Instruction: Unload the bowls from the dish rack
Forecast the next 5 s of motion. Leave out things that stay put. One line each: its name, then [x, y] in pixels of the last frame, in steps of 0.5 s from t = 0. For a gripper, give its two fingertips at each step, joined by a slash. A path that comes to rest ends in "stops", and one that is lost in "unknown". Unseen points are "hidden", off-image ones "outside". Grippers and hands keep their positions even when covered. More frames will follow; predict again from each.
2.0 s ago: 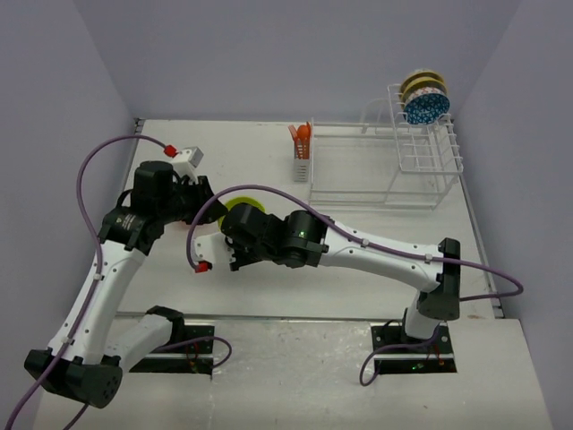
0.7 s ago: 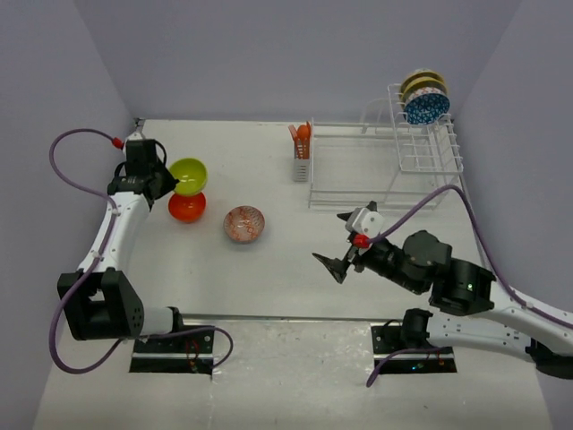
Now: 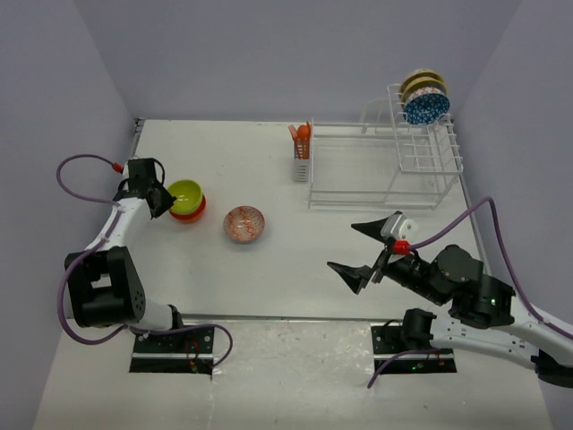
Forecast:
robot's left gripper: [167, 205]/[167, 205] [168, 207]/[168, 207] [169, 208]/[169, 208] [166, 211]/[174, 205] [149, 203]/[176, 184] [145, 206]/[178, 195] [157, 211]/[190, 204] stops
robot's right gripper: [328, 260]/[349, 225] [326, 267]/[345, 230] [326, 268]/[345, 231] [326, 268]/[345, 231] [336, 214]/[367, 200] [427, 119]/[432, 140] [427, 103]/[422, 122] [436, 90]/[433, 109] [438, 72]/[437, 97] [431, 83]/[431, 102] [431, 88]/[431, 99]

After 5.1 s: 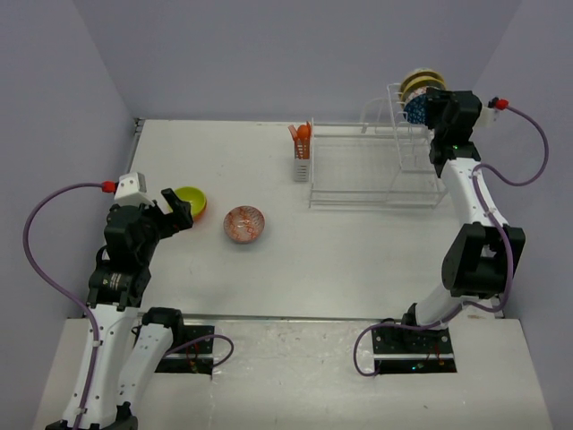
blue bowl with red-patterned exterior: [426, 106] [426, 106] [426, 105] [425, 104] [425, 102] [425, 99] [422, 93] [419, 87] [406, 79] [361, 88] [299, 138]
robot's right gripper: [430, 90]/[430, 99] [433, 88]/[433, 93] [430, 88]/[430, 90] [430, 88]/[429, 90] [430, 89]/[430, 90] [432, 87]/[432, 88] [436, 83]/[435, 83] [427, 78]/[427, 79] [418, 72]/[417, 72] [358, 66]/[358, 67] [290, 138]/[290, 138]

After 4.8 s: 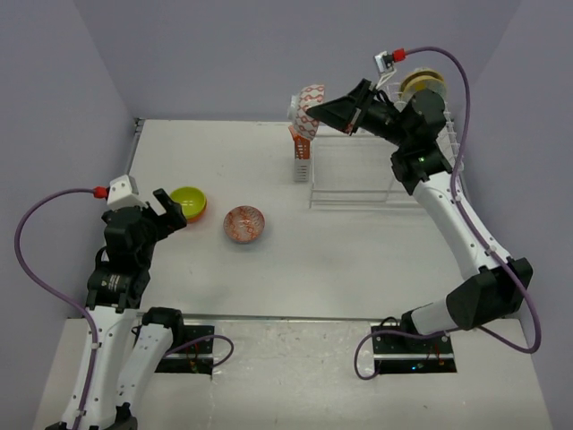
blue bowl with red-patterned exterior: [307, 111] [284, 187] [275, 215] [244, 206] hidden hidden hidden hidden hidden hidden [244, 223]
robot's left gripper: [145, 218]/[178, 205] [155, 212]/[188, 202] [150, 212]/[183, 201] [129, 221]/[160, 203] stops
robot's right gripper: [308, 111]/[308, 111] [290, 211]/[290, 210] [279, 242]/[279, 242] [245, 228]/[245, 227] [242, 236]/[242, 235] [246, 238]/[246, 237] [248, 235]/[248, 235] [247, 238]/[246, 235] [247, 240]/[245, 230] [246, 237]/[245, 226] [368, 81]/[400, 82]

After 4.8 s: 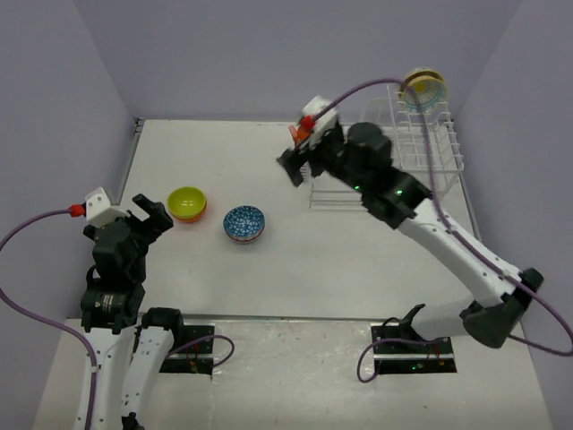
yellow patterned bowl: [424, 94] [424, 94] [424, 94] [424, 94] [424, 94] [423, 94] [423, 93] [423, 90] [423, 89] [425, 85] [427, 83]
robot's right gripper: [279, 158]/[306, 130] [411, 98]/[410, 122] [433, 82]/[427, 104] [436, 68]/[432, 91] [435, 65]/[432, 82] [430, 73]/[428, 84] [428, 76]/[427, 78] [429, 83]/[428, 84] [431, 83]/[431, 83] [434, 78]/[433, 79] [438, 76]/[438, 77]

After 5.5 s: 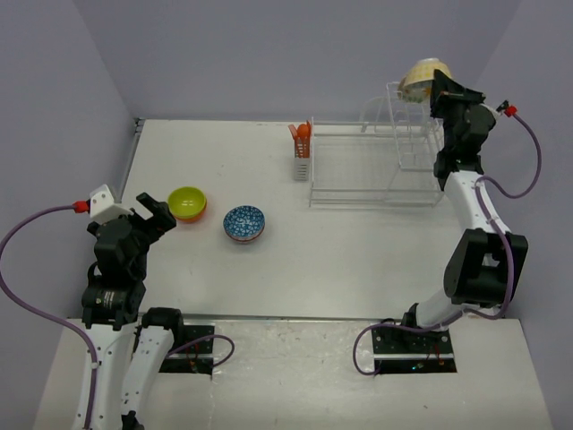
yellow patterned bowl: [427, 78] [372, 106] [315, 159] [299, 189] [298, 199] [294, 226] [297, 256] [311, 257] stops
robot's left gripper: [133, 221]/[164, 203] [135, 216]/[167, 200] [192, 116]/[226, 114] [258, 168]/[292, 177] [283, 198]/[286, 199] [275, 218]/[275, 218] [284, 244]/[284, 244] [298, 249]/[300, 249] [287, 239]/[316, 244] [203, 177]/[237, 169] [156, 200]/[191, 191]
robot's right gripper: [437, 72]/[437, 72] [419, 76]/[419, 76] [322, 179]/[322, 179] [298, 229]/[298, 229] [297, 223]/[297, 223] [307, 241]/[322, 204] [352, 228]/[382, 197] [354, 201]/[389, 188] [359, 182]/[392, 180] [414, 110]/[421, 137] [430, 74]/[423, 106]

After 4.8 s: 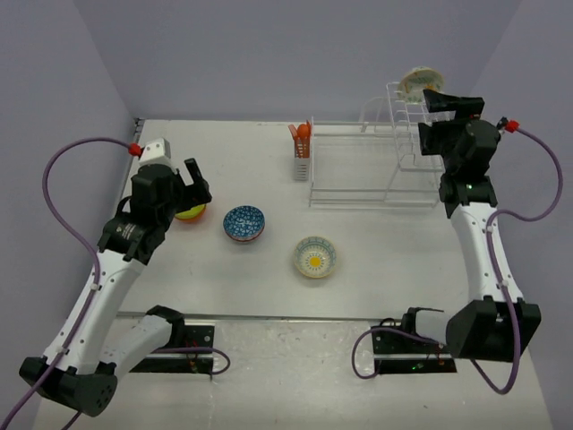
cream floral bowl: [422, 85] [422, 85] [422, 85] [421, 85] [421, 85] [418, 80] [419, 76] [418, 64] [368, 119] [308, 188] [306, 235]
robot's left gripper: [172, 193]/[206, 184] [154, 208]/[189, 200] [157, 213]/[192, 205] [159, 214]/[193, 206] [159, 214]/[194, 206] [161, 213]/[196, 206] [162, 212]/[196, 204] [162, 213]/[196, 205] [158, 212]/[193, 204] [182, 142]/[217, 142] [278, 195]/[308, 207]
robot's right gripper: [427, 91]/[422, 122] [434, 67]/[427, 98] [426, 64]/[421, 89] [426, 60]/[423, 78] [424, 66]/[423, 69] [424, 69]/[423, 70] [426, 72]/[426, 72] [427, 62]/[426, 63] [398, 75]/[398, 75] [308, 207]/[309, 206] [308, 257]/[308, 256]

